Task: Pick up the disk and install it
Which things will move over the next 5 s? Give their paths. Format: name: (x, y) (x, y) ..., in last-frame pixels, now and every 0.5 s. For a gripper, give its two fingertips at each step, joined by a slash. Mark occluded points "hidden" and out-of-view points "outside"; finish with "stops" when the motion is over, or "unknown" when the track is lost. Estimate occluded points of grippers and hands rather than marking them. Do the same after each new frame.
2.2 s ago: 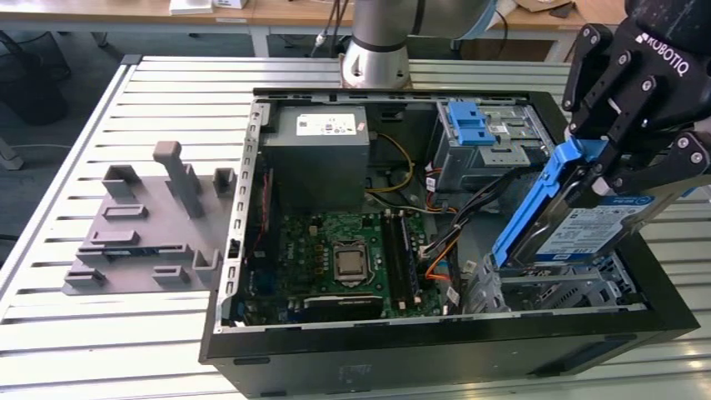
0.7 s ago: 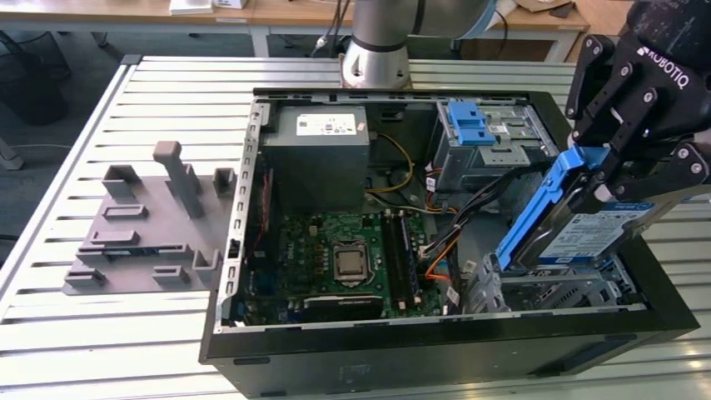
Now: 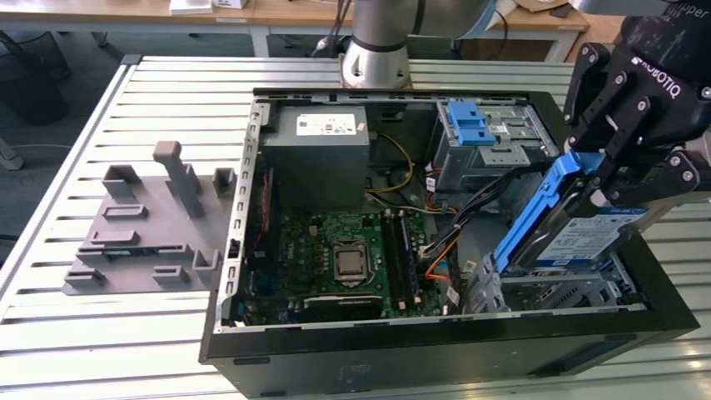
hard disk in blue caddy: (592, 218) (589, 220) (586, 223) (583, 226) (580, 228) (578, 230) (577, 230) (577, 231) (575, 233) (572, 236) (570, 238)
gripper: (564, 184)/(577, 210) (562, 187)/(575, 213) (560, 189)/(573, 215) (557, 193)/(570, 219) (554, 198)/(566, 223) (552, 200)/(564, 226) (552, 200)/(564, 226) (551, 201)/(564, 226) (550, 203)/(562, 229) (547, 207)/(559, 232) (545, 209)/(556, 235)

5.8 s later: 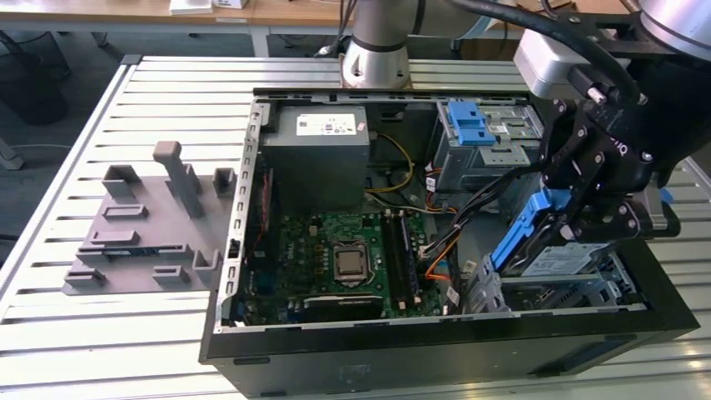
hard disk in blue caddy: (567, 242) (564, 244) (562, 247) (560, 249) (558, 251) (555, 253) (552, 256) (549, 259) (541, 268) (533, 277) (526, 286)
gripper: (541, 215)/(552, 240) (539, 218)/(550, 243) (537, 221)/(547, 246) (535, 224)/(545, 248) (533, 226)/(543, 251) (530, 230)/(540, 254) (528, 233)/(538, 257) (526, 235)/(536, 259) (525, 237)/(534, 261) stops

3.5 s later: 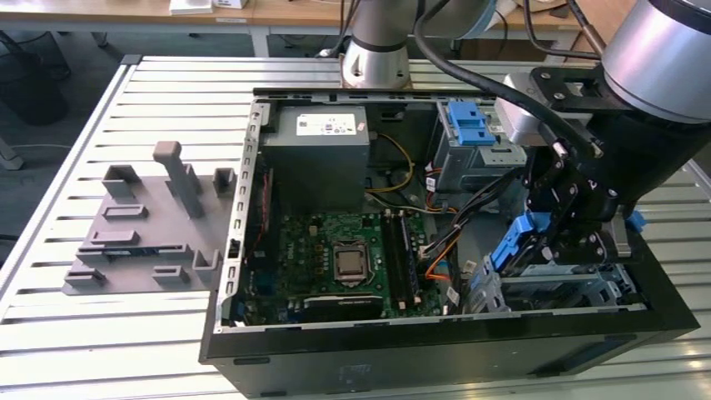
hard disk in blue caddy: (549, 259) (541, 268) (533, 277) (526, 286) stops
gripper: (526, 235)/(536, 259) (525, 237)/(534, 261) (525, 238)/(534, 262) (523, 234)/(535, 265) (524, 237)/(534, 263) (527, 245)/(531, 255) (529, 250)/(529, 250) (529, 250)/(529, 250) (529, 250)/(529, 250) (531, 250)/(531, 250) (540, 249)/(540, 250)

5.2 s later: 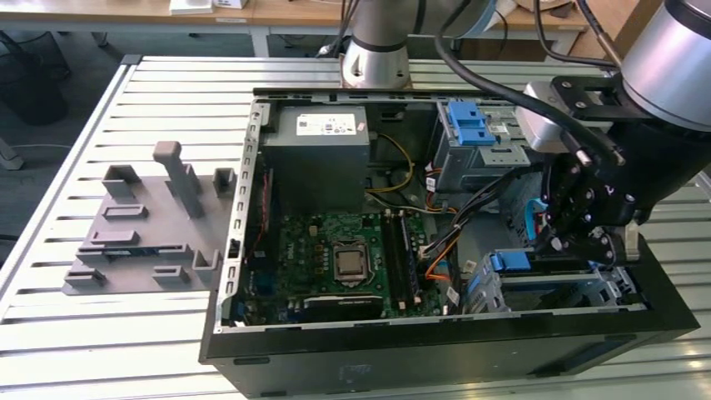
gripper: (544, 249)/(544, 250) (553, 249)/(553, 249) (557, 248)/(558, 249) (561, 247)/(561, 248) (567, 246)/(567, 247) (569, 242)/(569, 243) (567, 237)/(568, 237) (568, 235)/(568, 235) (570, 231)/(570, 231) stops

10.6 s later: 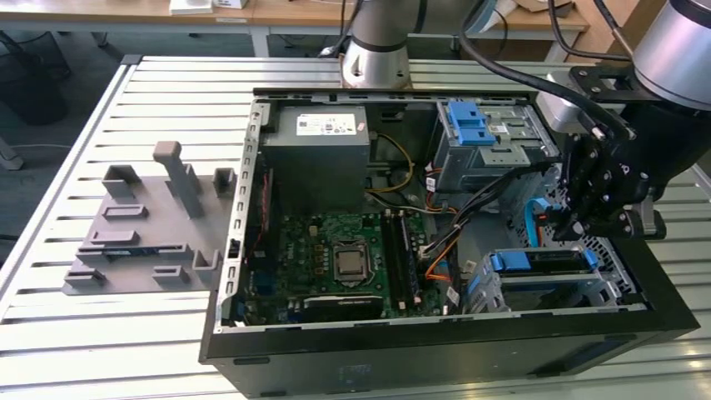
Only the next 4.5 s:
gripper: (565, 231)/(567, 236) (565, 233)/(567, 238) (567, 238)/(570, 243) (569, 239)/(571, 244) (568, 239)/(571, 245) (567, 242)/(569, 247) stops

